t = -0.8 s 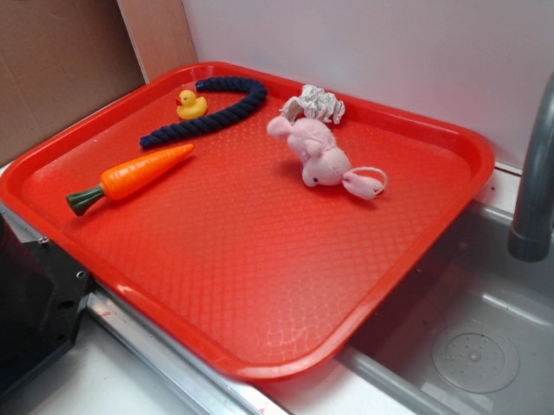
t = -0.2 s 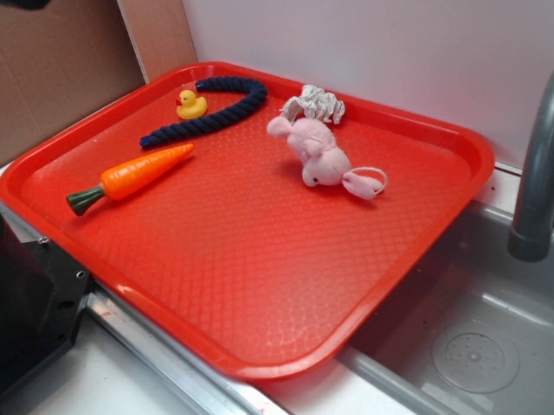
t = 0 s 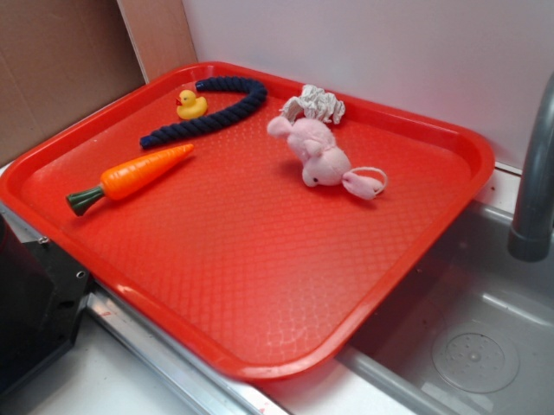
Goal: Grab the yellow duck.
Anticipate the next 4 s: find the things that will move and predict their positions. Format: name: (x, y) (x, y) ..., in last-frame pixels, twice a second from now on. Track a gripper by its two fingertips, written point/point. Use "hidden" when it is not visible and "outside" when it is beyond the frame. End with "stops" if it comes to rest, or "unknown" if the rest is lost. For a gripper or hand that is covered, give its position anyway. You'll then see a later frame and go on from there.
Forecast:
yellow rubber duck: (191, 105) (191, 105) (191, 105) (191, 105) (192, 105) (196, 105) (177, 76) (152, 40) (137, 19)
robot's right gripper: (15, 12)/(76, 8) (52, 37)/(122, 12) (97, 57)/(159, 31) (136, 96)/(191, 76) (174, 112)/(223, 96) (188, 119)/(224, 110) (183, 107)/(221, 100) (179, 57)/(222, 53) (128, 45)/(170, 38)

